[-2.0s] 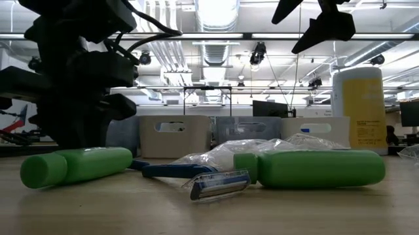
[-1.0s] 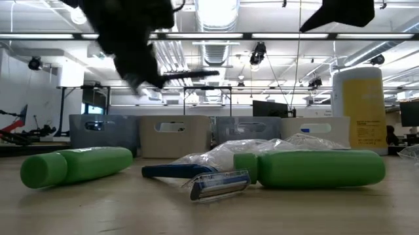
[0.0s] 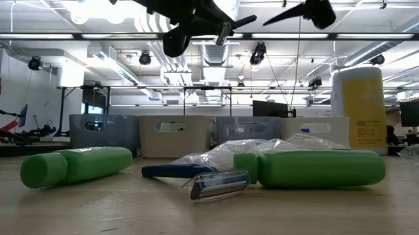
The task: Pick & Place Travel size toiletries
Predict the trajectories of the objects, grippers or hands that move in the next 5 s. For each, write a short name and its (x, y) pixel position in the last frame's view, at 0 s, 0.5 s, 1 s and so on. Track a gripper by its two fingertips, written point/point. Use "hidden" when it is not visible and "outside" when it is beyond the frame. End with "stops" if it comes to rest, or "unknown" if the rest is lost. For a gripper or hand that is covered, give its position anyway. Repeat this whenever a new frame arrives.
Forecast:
blue disposable razor: (232, 27) (233, 33) (234, 35) (238, 44) (243, 52) (247, 87) (243, 121) hidden hidden hidden hidden
robot's left gripper: (231, 32)/(232, 29) (231, 37)/(233, 34) (232, 39)/(233, 36) (232, 39)/(234, 36) (230, 42)/(236, 30) (191, 74)/(204, 60) (181, 85)/(190, 68) (180, 89)/(188, 72) (160, 84)/(169, 63) (136, 76)/(148, 47) (168, 70)/(132, 46)
robot's right gripper: outside/(262, 25) (240, 13)/(252, 32) (235, 25)/(245, 39) (236, 36)/(238, 39) (241, 47)/(242, 49) (245, 81)/(247, 82) (236, 116)/(239, 117) (229, 109)/(242, 115) (242, 74)/(261, 85) (255, 47)/(274, 68) (286, 19)/(300, 53)

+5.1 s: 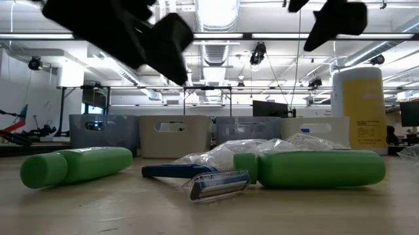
blue disposable razor: (200, 180) (200, 180) (192, 178) (191, 60) (241, 56) (235, 104) hidden hidden hidden hidden hidden
green travel-size bottle: (78, 166) (78, 166) (79, 166) (88, 167) (89, 164) stops
green travel-size bottle: (311, 169) (311, 169) (312, 169) (312, 176) (299, 172) stops
robot's left gripper: (182, 81)/(142, 66) (190, 155)/(149, 163) (173, 178)/(166, 180) (181, 71)/(180, 69) (238, 69)/(240, 67) (234, 105)/(238, 101) (239, 95)/(250, 84) (153, 51)/(146, 32) (98, 91)/(58, 81) (107, 133)/(49, 135) (99, 170)/(45, 180)
robot's right gripper: (292, 15)/(306, 50) outside/(333, 33) outside/(339, 33) outside/(325, 6) outside outside outside outside/(323, 4) outside/(322, 19) outside/(310, 14) outside/(311, 15)

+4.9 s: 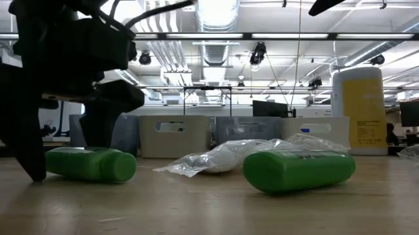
green travel-size bottle: (90, 164) (92, 162) (96, 159) (118, 148) (153, 123) (172, 112) (187, 101) (195, 60) (200, 65) (232, 63) (236, 22)
robot's left gripper: (100, 165)/(43, 175) (91, 172)/(57, 177) (87, 171)/(65, 171) (115, 159)/(121, 148) (145, 137)/(164, 121) (169, 121)/(188, 105) (184, 111)/(201, 96) (192, 70)/(206, 56) (197, 73)/(210, 62) (231, 69)/(239, 57) (233, 32)/(241, 21)
robot's right gripper: outside/(311, 15) outside/(312, 13) outside/(299, 20) (280, 6)/(287, 22) outside/(282, 16) outside/(280, 7) outside outside outside outside/(307, 11) outside/(275, 21)

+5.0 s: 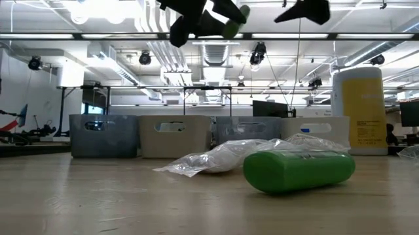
green travel-size bottle: (236, 22) (238, 16) (239, 16) (237, 24) (238, 36) (280, 64) (301, 106) hidden hidden hidden hidden
robot's left gripper: (233, 32)/(241, 21) (234, 27)/(243, 16) (236, 25)/(245, 15) (232, 34)/(241, 24) (228, 44)/(238, 33) (203, 77)/(222, 60) (190, 87)/(209, 69) (187, 92)/(205, 76) (195, 72)/(201, 41) (260, 48)/outside (169, 76)/(173, 17)
robot's right gripper: outside/(275, 21) outside/(250, 26) (222, 9)/(239, 38) (228, 21)/(242, 42) (229, 31)/(236, 41) (267, 58)/(273, 62) (294, 109)/(301, 111) (285, 107)/(299, 112) (291, 63)/(304, 76) (326, 28)/(336, 53) outside/(381, 62)

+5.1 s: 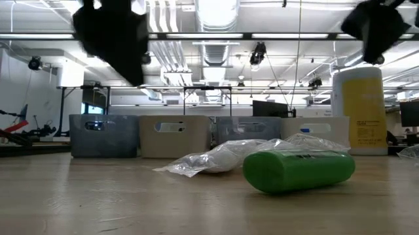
green travel-size bottle: (299, 172) (299, 172) (299, 172) (299, 172) (321, 153) (315, 30) hidden hidden hidden hidden hidden
robot's left gripper: (140, 80)/(133, 18) (90, 66)/(71, 10) (72, 57)/(44, 4) (69, 55)/(39, 2) (80, 58)/(59, 10) (95, 54)/(74, 10) (115, 48)/(107, 12) (119, 49)/(113, 17) (115, 47)/(97, 9) (123, 68)/(110, 25) (123, 58)/(113, 10)
robot's right gripper: outside/(370, 61) (379, 111)/(315, 112) (323, 160)/(268, 149) (360, 198)/(295, 184) (348, 163)/(325, 161) (307, 35)/(318, 41) (299, 85)/(309, 85) (300, 119)/(317, 119) (276, 82)/(296, 87) outside/(415, 40) outside

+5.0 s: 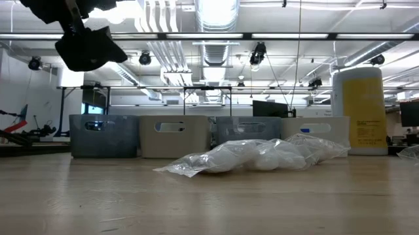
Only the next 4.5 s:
clear bag of cotton balls: (416, 154) (416, 154) (416, 153) (413, 132) (374, 83) (312, 15) (292, 4) (285, 5) (282, 5) (283, 17)
robot's left gripper: (123, 58)/(113, 10) (131, 59)/(127, 14) (133, 61)/(131, 16) (139, 58)/(138, 14) (201, 11)/outside outside outside (289, 6)/outside outside outside
robot's right gripper: outside outside outside outside (415, 14)/(415, 14) outside outside outside outside outside

